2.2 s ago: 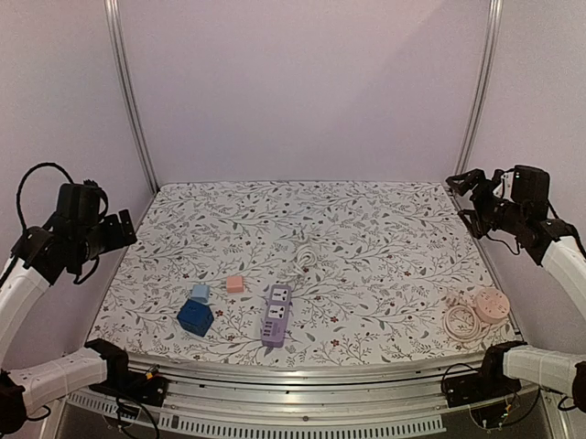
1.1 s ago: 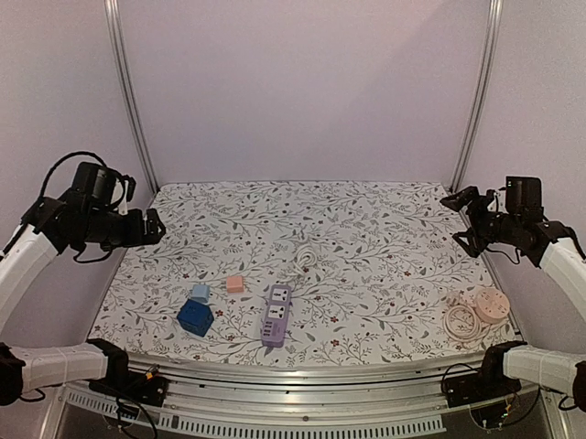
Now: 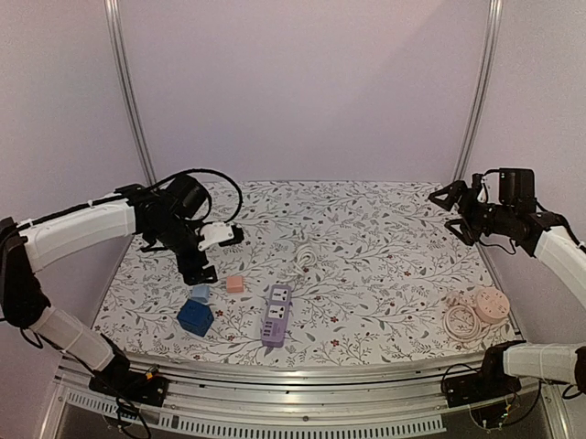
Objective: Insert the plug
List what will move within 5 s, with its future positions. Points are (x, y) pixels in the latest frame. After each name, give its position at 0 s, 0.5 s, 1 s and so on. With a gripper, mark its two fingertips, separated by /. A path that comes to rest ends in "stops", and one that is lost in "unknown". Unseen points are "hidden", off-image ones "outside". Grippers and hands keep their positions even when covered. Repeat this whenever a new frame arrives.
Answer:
pink plug adapter: (234, 284) (234, 284) (234, 284) (234, 284) (235, 283) (236, 282) (237, 279) (245, 270) (261, 257) (279, 247) (301, 251)
robot's left gripper: (208, 250)/(215, 282) (222, 273)/(224, 298) (226, 270)/(229, 291) (228, 273)/(231, 291) (226, 278)/(229, 295) (227, 278)/(230, 293) (228, 278)/(231, 291) (232, 266)/(237, 278) (241, 246)/(249, 255) (270, 252)/(278, 261) (291, 255)/(300, 264)
robot's right gripper: (430, 196)/(446, 223) (429, 199)/(445, 225) (429, 199)/(445, 226) (429, 201)/(446, 228) (430, 202)/(447, 229) (430, 202)/(448, 229) (430, 202)/(447, 229) (426, 209)/(442, 237) (427, 224)/(437, 258) (363, 216)/(380, 243) (323, 227)/(342, 249)

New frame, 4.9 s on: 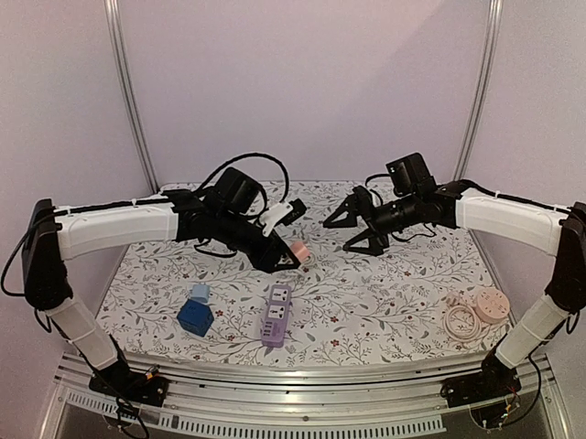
pink plug adapter: (299, 252) (315, 250) (324, 254) (327, 261) (326, 262) (327, 261) (340, 257) (349, 254) (355, 256) (360, 259) (352, 263)
purple power strip: (277, 316) (277, 316) (277, 316) (277, 316) (277, 316) (277, 316) (277, 316) (279, 314) (291, 309) (305, 302) (308, 302)
robot's left gripper: (290, 255)/(298, 265) (309, 255)/(317, 265) (312, 252)/(322, 263) (315, 258)/(323, 270) (315, 258)/(324, 271) (293, 249)/(314, 281) (255, 289)/(276, 319) (252, 327)/(267, 344) (278, 330)/(288, 339) (298, 316)/(310, 327) (248, 254)/(276, 276)
robot's right gripper: (324, 225)/(343, 248) (314, 241)/(330, 258) (317, 249)/(329, 261) (320, 255)/(328, 263) (322, 257)/(328, 264) (325, 259)/(332, 265) (338, 253)/(347, 259) (345, 252)/(354, 257) (351, 253)/(360, 258) (357, 254)/(366, 259) (346, 254)/(355, 258)

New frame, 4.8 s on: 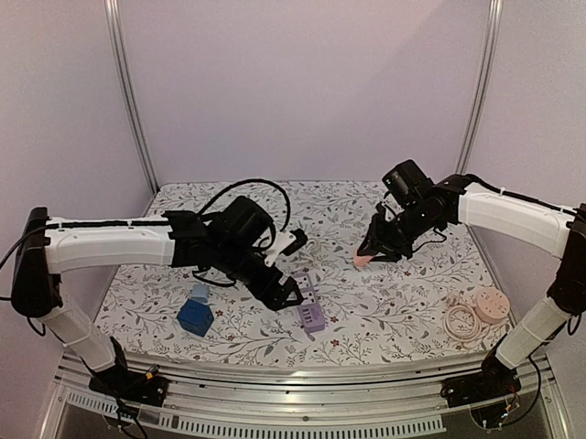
pink plug adapter: (363, 259) (340, 267) (324, 261) (317, 268) (315, 285) (318, 290) (316, 292) stops
robot's left gripper: (277, 279)/(300, 300) (202, 251)/(236, 265) (175, 242)/(212, 246) (164, 237)/(200, 240) (150, 240)/(185, 249) (151, 248)/(185, 259) stops
robot's right gripper: (359, 254)/(368, 258) (333, 266)/(343, 268) (321, 259)/(331, 260) (314, 266)/(324, 268) (309, 279)/(319, 282) (314, 288)/(324, 290) (311, 289)/(321, 291) (313, 290)/(324, 292) (313, 289)/(323, 290) (311, 291)/(322, 290) (311, 294)/(322, 293)

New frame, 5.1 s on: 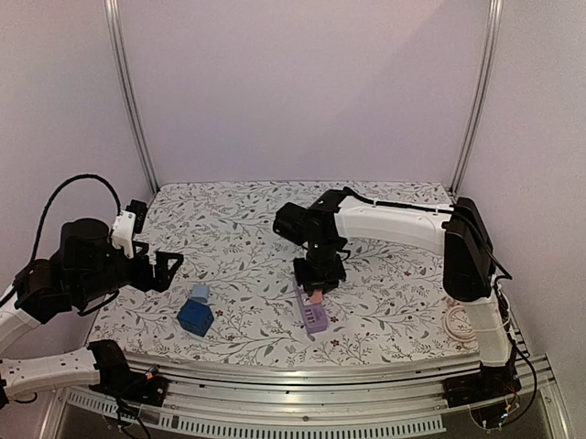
robot's left gripper: (150, 248)/(183, 258) (149, 247)/(183, 258) (149, 248)/(183, 258) (148, 247)/(182, 257) (148, 247)/(182, 257) (148, 247)/(181, 257) (151, 248)/(184, 259) (160, 249)/(197, 255) (162, 265)/(200, 266) (160, 281)/(195, 279) (177, 291)/(204, 297)
robot's right gripper: (310, 295)/(321, 294) (309, 298)/(320, 297) (311, 299)/(322, 298) (314, 300)/(326, 298) (312, 304)/(327, 302) (299, 299)/(330, 297) (297, 272)/(340, 271) (314, 258)/(356, 257) (331, 262)/(370, 259) (339, 256)/(377, 254) (335, 243)/(372, 242)

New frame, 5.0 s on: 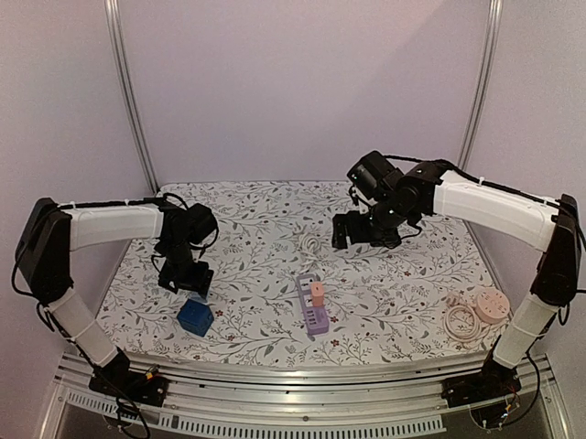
light blue plug adapter: (200, 293) (200, 293) hidden hidden hidden (223, 241) (247, 243) (280, 250) (315, 238) (329, 238) (333, 246)
robot's left gripper: (177, 291)/(204, 297) (189, 291)/(213, 296) (185, 301)/(207, 303) (191, 295)/(204, 296) (195, 283)/(209, 284) (207, 254)/(221, 255) (238, 248)/(252, 250) (272, 259)/(286, 265) (309, 245)/(323, 248) (321, 244)/(336, 249) (324, 251)/(338, 257)
robot's right gripper: (335, 243)/(372, 242) (346, 239)/(383, 239) (346, 239)/(382, 238) (344, 240)/(381, 239) (345, 239)/(382, 239) (346, 234)/(382, 236) (345, 221)/(379, 230) (330, 220)/(355, 239) (326, 216)/(346, 235) (326, 222)/(341, 236) (329, 233)/(341, 244)

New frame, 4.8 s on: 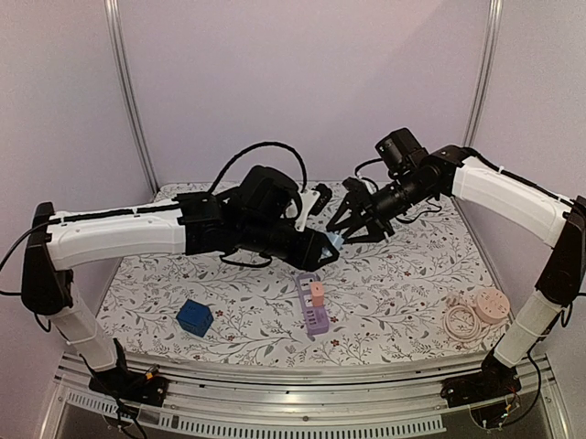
light blue plug adapter: (331, 243) (336, 251) (338, 250) (349, 181) (348, 138) (342, 129) (340, 126) (339, 124) (337, 130) (337, 135) (337, 140)
robot's left gripper: (322, 250)/(336, 255) (325, 253)/(339, 260) (315, 249)/(347, 262) (283, 206)/(308, 193) (296, 143)/(297, 116) (321, 133)/(322, 110) (327, 137)/(328, 115) (337, 137)/(339, 120) (338, 139)/(339, 125) (333, 144)/(334, 129) (333, 146)/(333, 135)
robot's right gripper: (329, 229)/(341, 241) (332, 241)/(340, 249) (333, 243)/(339, 249) (353, 174)/(357, 182) (351, 126)/(351, 136) (344, 125)/(343, 135) (344, 119)/(344, 129) (342, 115)/(342, 125) (340, 123)/(341, 132) (339, 130)/(340, 139) (339, 135)/(340, 145)

